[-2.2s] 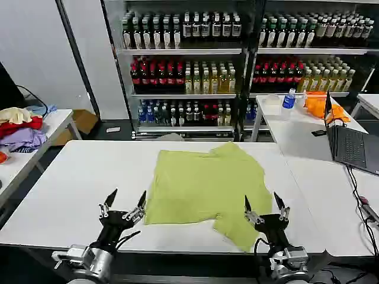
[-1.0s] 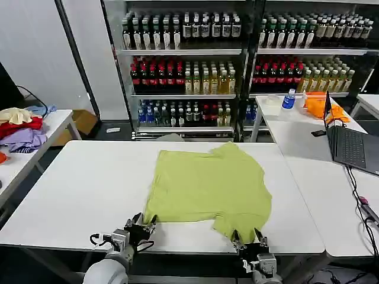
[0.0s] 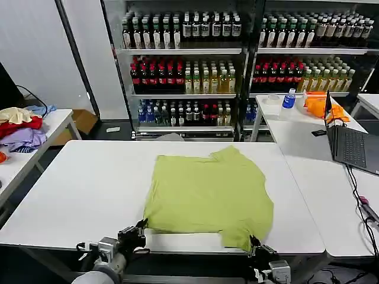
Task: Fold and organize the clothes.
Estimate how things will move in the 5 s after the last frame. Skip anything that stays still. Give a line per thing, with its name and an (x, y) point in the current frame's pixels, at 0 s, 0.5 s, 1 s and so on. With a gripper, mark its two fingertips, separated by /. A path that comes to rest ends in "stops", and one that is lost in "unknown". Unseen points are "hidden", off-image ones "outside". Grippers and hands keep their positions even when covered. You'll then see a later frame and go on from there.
lime green T-shirt: (211, 196) (212, 191) (211, 187) (210, 184) (210, 183) (210, 183) (210, 183) (210, 183) (210, 186) (210, 196) (207, 201)
robot's left gripper: (146, 221)/(147, 221) (145, 213)/(146, 213) (148, 202)/(148, 202) (154, 194)/(154, 194) (146, 189)/(165, 194) (143, 195)/(162, 199) (153, 204)/(154, 204) (153, 207)/(154, 207) (153, 209)/(153, 209) (146, 219)/(149, 220) (122, 224)/(144, 227)
robot's right gripper: (254, 226)/(254, 226) (259, 205)/(259, 205) (253, 184)/(253, 184) (249, 180)/(249, 180) (238, 188)/(257, 181) (250, 188)/(270, 183) (258, 201)/(274, 198) (263, 204)/(263, 204) (264, 208)/(264, 208) (255, 224)/(277, 220) (258, 221)/(281, 216)

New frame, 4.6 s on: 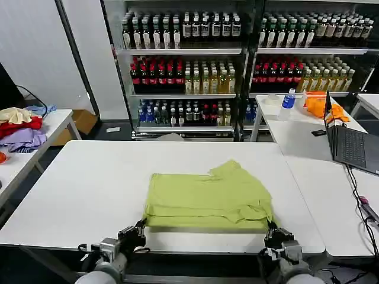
lime green T-shirt: (210, 198) (207, 202) (204, 206) stops
robot's left gripper: (134, 221)/(155, 224) (118, 222)/(141, 225) (122, 199)/(143, 201) (133, 182)/(151, 184) (148, 178)/(148, 178) (149, 181)/(150, 181) (148, 181)/(149, 181) (145, 177)/(145, 177) (142, 177)/(160, 180) (147, 175)/(164, 179) (156, 181)/(156, 181)
robot's right gripper: (256, 227)/(277, 222) (258, 215)/(280, 210) (243, 180)/(262, 176) (233, 164)/(250, 161) (231, 166)/(231, 166) (229, 171)/(229, 171) (230, 171)/(230, 171) (237, 168)/(237, 168) (236, 165)/(236, 165) stops

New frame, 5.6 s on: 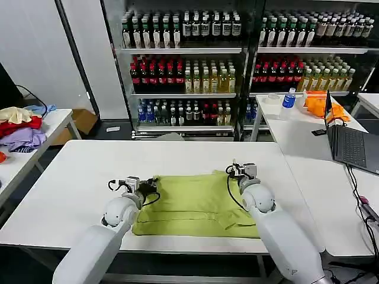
lime green T-shirt: (201, 205) (201, 205) (202, 205) (203, 211) (203, 215) (203, 216) (203, 216) (197, 215) (191, 215) (147, 208) (141, 206)
robot's left gripper: (156, 182)/(156, 182) (153, 178)/(154, 178) (154, 179)/(155, 180) (154, 195)/(155, 195) (143, 201)/(161, 206) (140, 199)/(159, 203) (148, 206)/(149, 206) (150, 212)/(151, 212) (138, 209)/(139, 209) (88, 192)/(89, 191) (95, 175)/(96, 175)
robot's right gripper: (234, 162)/(234, 162) (237, 161)/(237, 161) (244, 163)/(244, 163) (251, 180)/(251, 180) (241, 197)/(261, 194) (244, 199)/(264, 196) (253, 206)/(275, 204) (256, 210)/(278, 209) (254, 206)/(277, 205) (251, 200)/(273, 198) (250, 197)/(273, 195)

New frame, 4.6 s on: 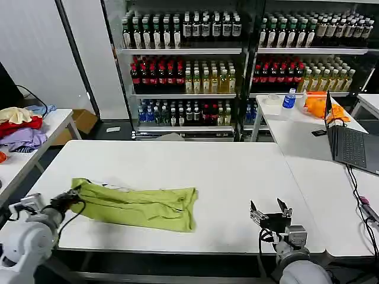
lime green T-shirt: (136, 206) (142, 205) (152, 207) (156, 208) (156, 209) (156, 209) (156, 209) (160, 209) (159, 208) (128, 197) (73, 179)
robot's left gripper: (79, 188)/(80, 187) (104, 174)/(105, 174) (146, 182)/(147, 182) (161, 190)/(175, 184) (153, 192)/(168, 186) (121, 197)/(137, 191) (127, 202)/(142, 196) (141, 200)/(141, 200) (141, 202)/(142, 201) (109, 182)/(109, 182) (70, 163)/(70, 163)
robot's right gripper: (250, 199)/(272, 197) (251, 197)/(273, 194) (250, 193)/(272, 190) (246, 191)/(267, 188) (245, 189)/(267, 186) (244, 189)/(265, 186) (246, 189)/(268, 186) (248, 189)/(270, 186) (250, 190)/(272, 187) (253, 189)/(276, 187) (256, 188)/(279, 186)

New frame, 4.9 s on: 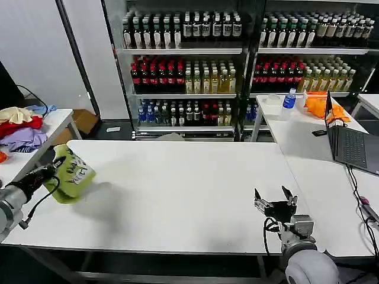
lime green T-shirt: (69, 175) (92, 193) (121, 196) (156, 194) (166, 196) (166, 196) (166, 196) (168, 194) (183, 187) (203, 180) (203, 180)
robot's left gripper: (65, 160)/(65, 160) (111, 186)/(111, 186) (150, 191)/(150, 192) (176, 184)/(194, 188) (193, 179)/(211, 181) (136, 175)/(155, 174) (101, 178)/(121, 175) (92, 179)/(112, 177) (95, 179)/(115, 176) (101, 177)/(121, 175) (105, 178)/(125, 177)
robot's right gripper: (255, 188)/(278, 185) (259, 191)/(283, 189) (263, 195)/(287, 194) (264, 194)/(288, 193) (258, 191)/(281, 189) (227, 183)/(247, 181) (187, 182)/(205, 181) (189, 183)/(189, 183) (206, 178)/(206, 178) (219, 169)/(235, 167) (225, 158)/(243, 154)

